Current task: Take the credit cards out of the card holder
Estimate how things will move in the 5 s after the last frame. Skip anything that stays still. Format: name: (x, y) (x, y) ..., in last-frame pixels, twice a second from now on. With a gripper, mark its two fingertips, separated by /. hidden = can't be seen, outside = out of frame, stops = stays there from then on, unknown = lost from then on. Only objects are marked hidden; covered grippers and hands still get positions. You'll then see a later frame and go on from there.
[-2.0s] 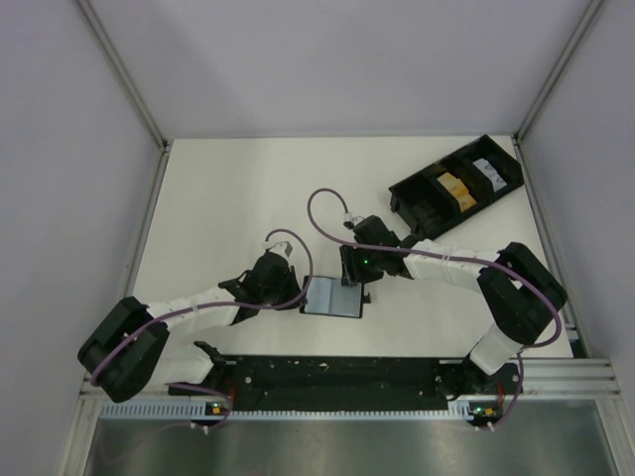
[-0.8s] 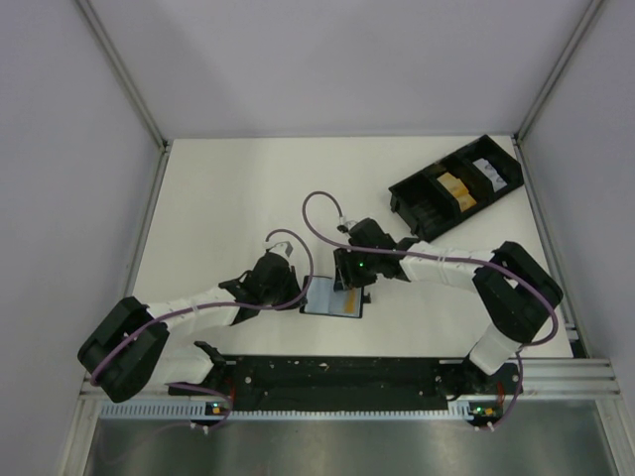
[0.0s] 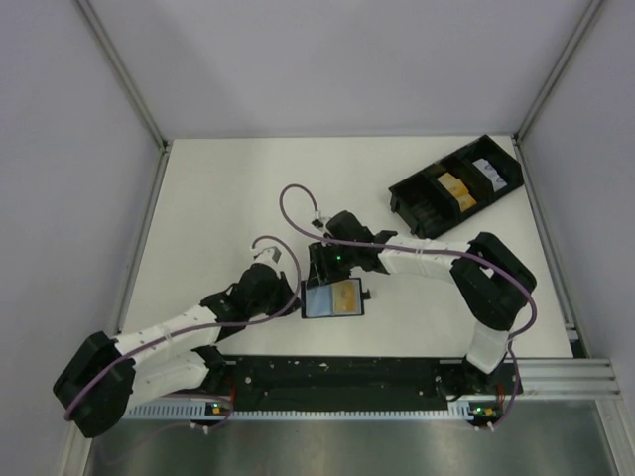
robot's left gripper: (302, 303)/(302, 303) (306, 297)/(309, 297) (315, 299)/(326, 296) (325, 293)/(336, 289) (328, 297)/(336, 294) (333, 297)/(335, 297) (332, 298)/(332, 298) (330, 299)/(330, 299) (330, 299)/(330, 299) (328, 300)/(328, 300) (325, 302)/(325, 302)
robot's right gripper: (308, 287)/(318, 284) (306, 272)/(317, 269) (347, 291)/(353, 290) (352, 286)/(354, 286) (356, 290)/(356, 290) (355, 290)/(355, 290) (355, 290)/(355, 290) (355, 295)/(355, 295) (347, 292)/(347, 292) stops

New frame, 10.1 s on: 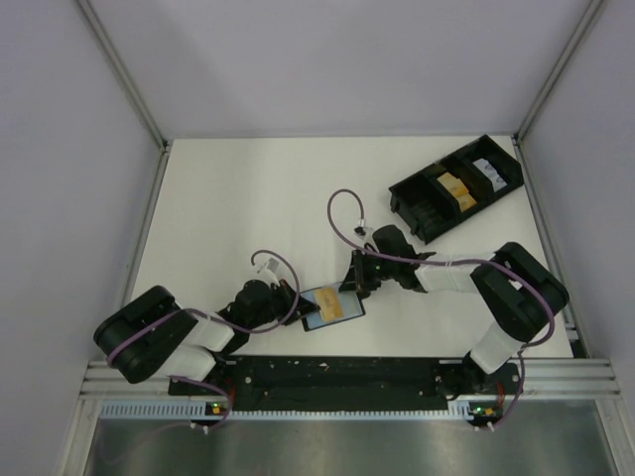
gold credit card: (328, 303) (325, 302) (322, 304) (321, 304) (322, 304) (323, 305) (324, 305) (324, 305) (320, 305) (309, 303) (309, 291)
robot's left gripper: (319, 307)/(319, 307) (318, 302)/(318, 302) (310, 304)/(310, 304) (305, 311)/(310, 309) (303, 302)/(313, 299) (302, 290)/(310, 289) (307, 293)/(315, 291) (311, 297)/(318, 294) (317, 296)/(317, 296) (303, 295)/(303, 295) (298, 283)/(298, 283)
robot's right gripper: (340, 290)/(340, 290) (342, 289)/(342, 289) (343, 288)/(343, 288) (344, 288)/(344, 288) (344, 288)/(344, 288) (344, 288)/(344, 288) (344, 288)/(344, 288) (344, 288)/(344, 288) (344, 288)/(344, 288) (345, 288)/(345, 288) (339, 273)/(347, 270)

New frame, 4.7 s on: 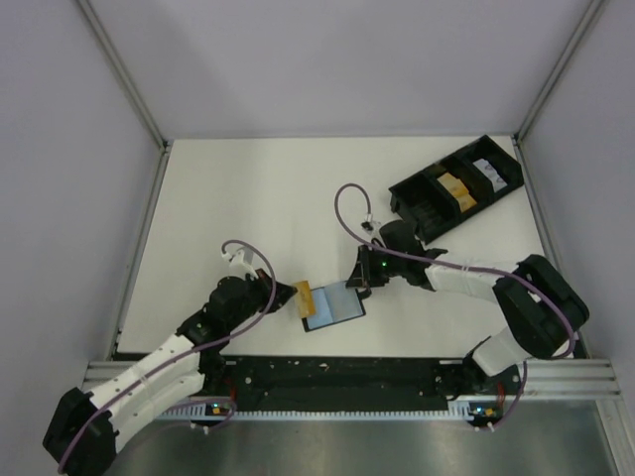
gold credit card: (303, 299) (315, 284) (334, 273) (367, 236) (421, 195) (462, 171) (457, 180) (454, 187) hidden (457, 187) (457, 187)
robot's left gripper: (295, 289)/(295, 289) (307, 274)/(307, 274) (319, 266)/(319, 266) (301, 249)/(316, 253) (227, 201)/(266, 205) (211, 213)/(252, 217) (207, 212)/(248, 215) (209, 212)/(250, 215) (235, 217)/(271, 222) (287, 275)/(310, 278) (301, 304)/(313, 304)
robot's right gripper: (347, 284)/(349, 284) (333, 274)/(340, 268) (329, 277)/(330, 273) (344, 256)/(344, 256) (439, 188)/(439, 188) (465, 167)/(465, 167) (453, 179)/(453, 179) (457, 173)/(467, 186) (424, 178)/(444, 187) (363, 271)/(379, 267) (347, 287)/(358, 284)

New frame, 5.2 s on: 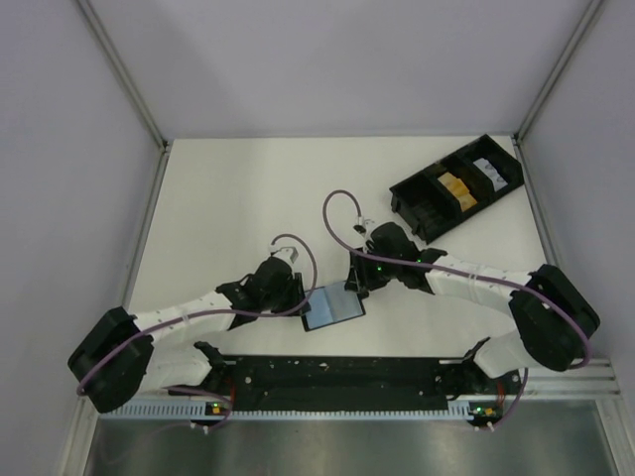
robot's right gripper: (346, 287)/(354, 284) (344, 287)/(351, 285) (339, 291)/(345, 289) (326, 297)/(329, 296) (323, 293)/(330, 290) (342, 282)/(353, 278) (343, 288)/(353, 284) (339, 292)/(347, 289) (332, 294)/(340, 290) (345, 287)/(357, 282) (344, 289)/(354, 284)

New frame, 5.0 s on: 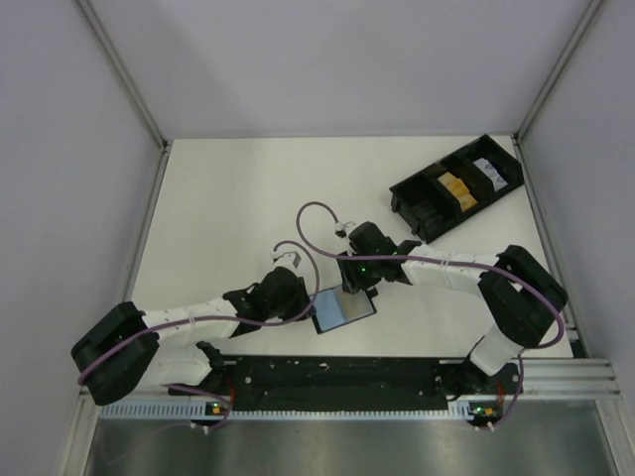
robot's left gripper: (311, 310)/(315, 310) (311, 310)/(315, 310) (314, 310)/(318, 310) (311, 308)/(316, 307) (307, 296)/(312, 295) (323, 301)/(333, 298) (336, 304)/(345, 301) (342, 303)/(350, 299) stops
robot's right gripper: (344, 289)/(354, 284) (344, 289)/(354, 284) (333, 298)/(339, 295) (316, 306)/(322, 304) (317, 290)/(325, 286) (353, 284)/(358, 283) (358, 289)/(362, 287) (357, 293)/(360, 292) (364, 292)/(367, 292) stops

